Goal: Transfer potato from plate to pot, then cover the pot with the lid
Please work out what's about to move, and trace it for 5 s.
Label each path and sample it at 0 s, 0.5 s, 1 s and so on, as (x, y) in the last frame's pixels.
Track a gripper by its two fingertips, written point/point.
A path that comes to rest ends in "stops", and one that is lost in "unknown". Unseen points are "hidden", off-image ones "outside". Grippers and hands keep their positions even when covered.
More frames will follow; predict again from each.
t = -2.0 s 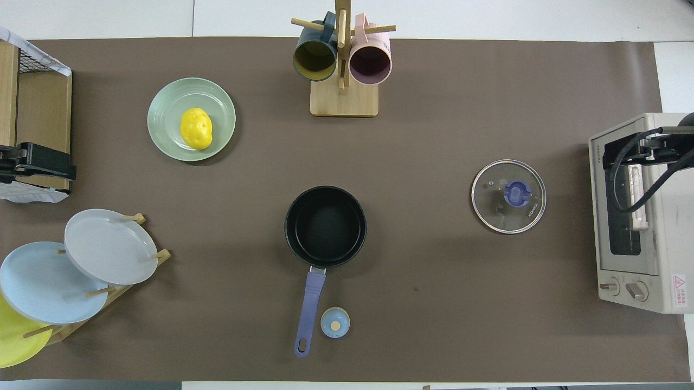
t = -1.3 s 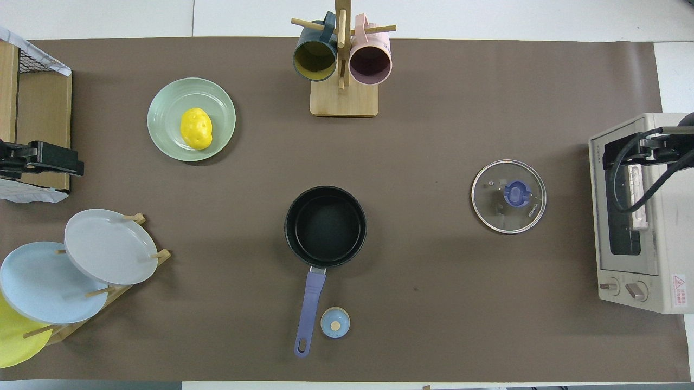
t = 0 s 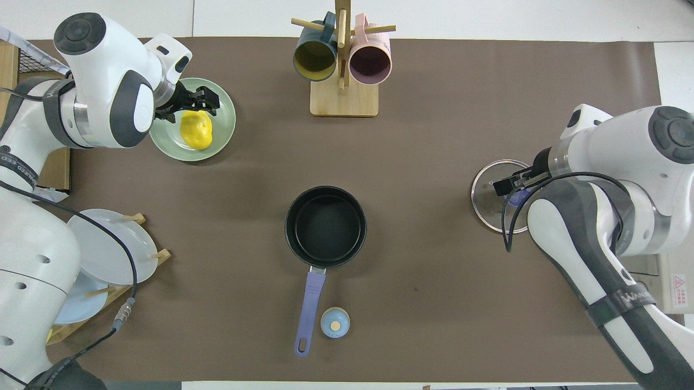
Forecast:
yellow potato: (196, 128) (197, 128) (197, 130) (201, 131) (230, 151) (311, 214) (322, 233) (326, 235) hidden (326, 233) (326, 233)
glass lid with blue knob: (509, 196) (509, 196) (509, 196) (508, 196) (508, 195) (510, 192) (487, 189) (469, 189) (459, 192) (455, 193) (397, 210)
robot's left gripper: (212, 110)/(174, 118) (218, 119)/(182, 128) (209, 120)/(185, 126) (201, 107)/(175, 115) (252, 136)/(221, 146) (326, 201)/(297, 206) (335, 223)/(308, 226) (339, 227)/(313, 229) (341, 227)/(316, 229) (330, 208)/(288, 212) (203, 170)/(150, 177)
robot's right gripper: (535, 172)/(498, 187) (526, 173)/(492, 189) (530, 183)/(497, 197) (524, 190)/(497, 202) (521, 191)/(498, 201) (521, 188)/(499, 197) (503, 183)/(479, 191) (474, 187)/(449, 193) (471, 188)/(446, 193) (467, 189)/(442, 195) (401, 210)/(373, 211)

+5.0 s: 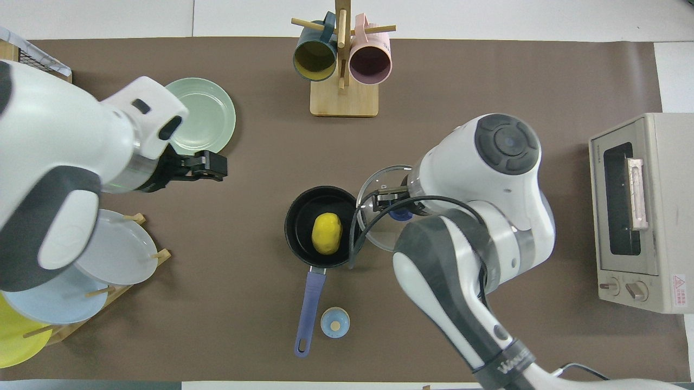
glass lid with blue knob: (399, 209) (372, 218) (346, 226) (324, 233) (325, 233) (326, 229) stops
robot's left gripper: (220, 173)/(167, 180) (95, 165)/(42, 168) (72, 184)/(12, 183) (72, 187)/(11, 186) (75, 184)/(14, 185) (77, 181)/(16, 186) (80, 180)/(19, 184) stops
robot's right gripper: (412, 206)/(384, 208) (336, 242)/(306, 244) (334, 237)/(305, 238) (335, 236)/(307, 237) (335, 235)/(307, 236) (337, 230)/(309, 230) (335, 228)/(307, 228) (334, 228)/(306, 228) stops

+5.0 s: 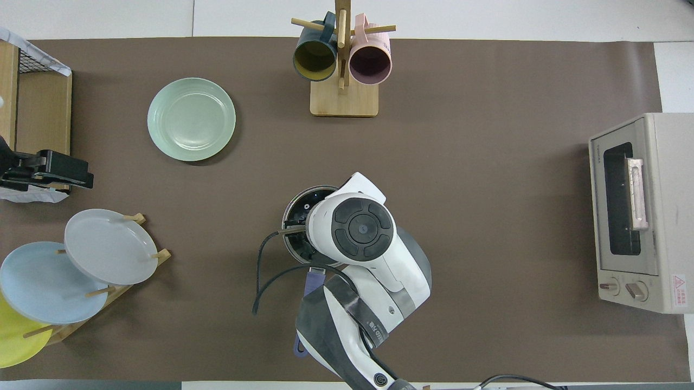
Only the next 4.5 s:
robot's right gripper: (330, 225)/(303, 226) (338, 226)/(296, 230) (344, 211)/(299, 213) (414, 175)/(360, 175) (576, 163)/(516, 167) (615, 182)/(555, 181) (623, 183)/(563, 181) (636, 180)/(576, 178) (640, 180)/(580, 177) (654, 179)/(593, 174)

